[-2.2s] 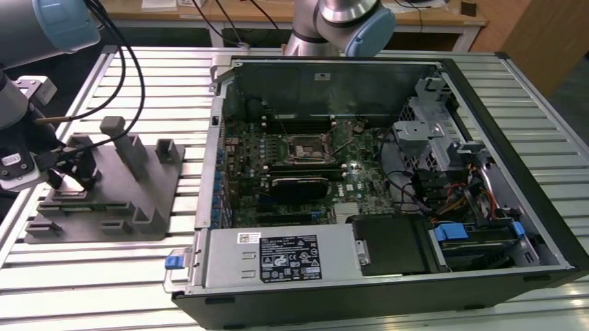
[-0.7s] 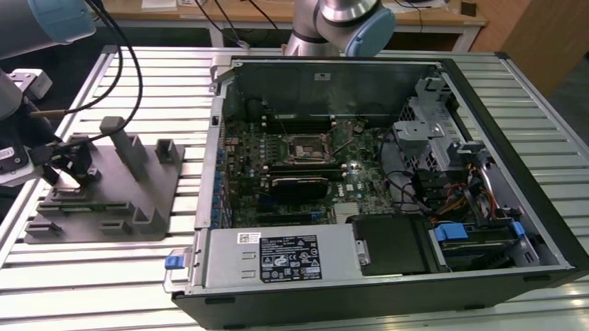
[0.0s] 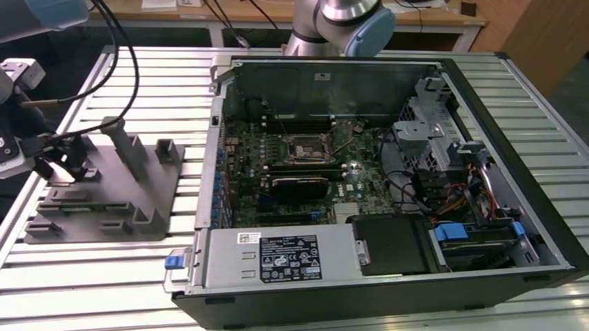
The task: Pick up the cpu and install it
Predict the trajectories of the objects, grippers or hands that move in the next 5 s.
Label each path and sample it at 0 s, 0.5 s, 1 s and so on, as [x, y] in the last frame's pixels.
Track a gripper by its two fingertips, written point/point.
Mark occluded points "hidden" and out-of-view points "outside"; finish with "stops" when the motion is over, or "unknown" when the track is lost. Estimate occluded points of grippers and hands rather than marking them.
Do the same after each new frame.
silver square CPU: [61, 175] [56, 170] [49, 164] [42, 157] [34, 149] [26, 141] [17, 131] [8, 121] [3, 114] hidden hidden
gripper: [81, 176]/[55, 176] [76, 170]/[49, 170] [71, 164]/[43, 163] [64, 156]/[36, 156] [58, 149]/[29, 149] [52, 142]/[21, 141] [44, 133]/[13, 132] [35, 122]/[3, 121] [27, 112]/outside [18, 101]/outside [8, 90]/outside

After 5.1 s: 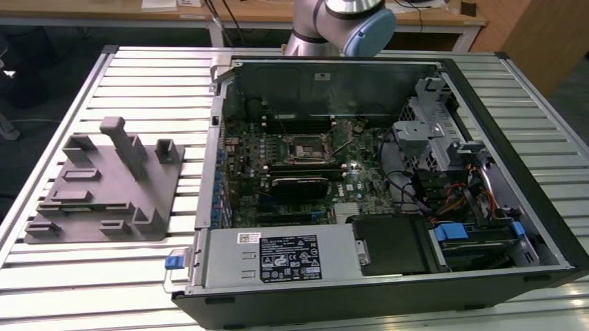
silver square CPU: hidden hidden hidden hidden hidden hidden hidden [21, 64] [50, 64] [70, 64] [87, 64]
gripper: [6, 87]/outside outside outside outside outside [14, 67]/outside [32, 67]/outside [59, 67]/[21, 67] [79, 67]/[41, 67] [97, 67]/[60, 67] [113, 68]/[76, 67]

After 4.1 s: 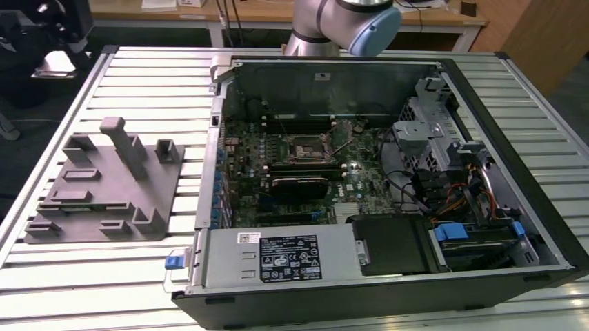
silver square CPU: [56, 64] [74, 64] [91, 64] [108, 64] [122, 64] [137, 64] [152, 64] [167, 64] [182, 64] [197, 64] [214, 63]
gripper: [83, 67]/[45, 67] [101, 67]/[63, 67] [117, 68]/[79, 67] [132, 68]/[95, 67] [148, 68]/[111, 67] [161, 68]/[124, 67] [174, 68]/[137, 67] [188, 68]/[152, 67] [202, 68]/[166, 68] [218, 68]/[182, 68] [235, 68]/[199, 68]

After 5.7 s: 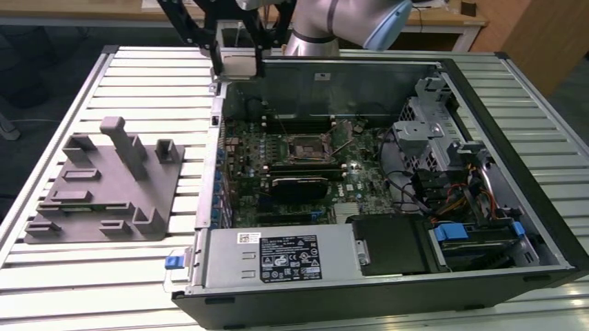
silver square CPU: [238, 67] [254, 73] [268, 79] [278, 84] [289, 90] [300, 95] [308, 99] [312, 103] [314, 108] [313, 112] [313, 116]
gripper: [258, 72]/[222, 72] [272, 78]/[238, 78] [285, 84]/[252, 83] [297, 89]/[264, 89] [307, 95]/[275, 94] [316, 99]/[284, 98] [324, 103]/[292, 102] [327, 107]/[297, 106] [328, 112]/[298, 111] [327, 116]/[297, 115] [326, 120]/[297, 119]

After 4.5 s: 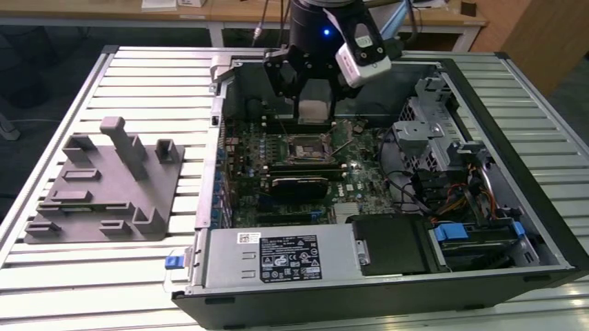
silver square CPU: [313, 112] [313, 116] [313, 119] [313, 122] [312, 124] [312, 126] stops
gripper: [327, 116]/[297, 115] [326, 120]/[297, 119] [326, 123]/[297, 122] [325, 125]/[297, 124] [324, 127]/[297, 126] [324, 130]/[297, 129] stops

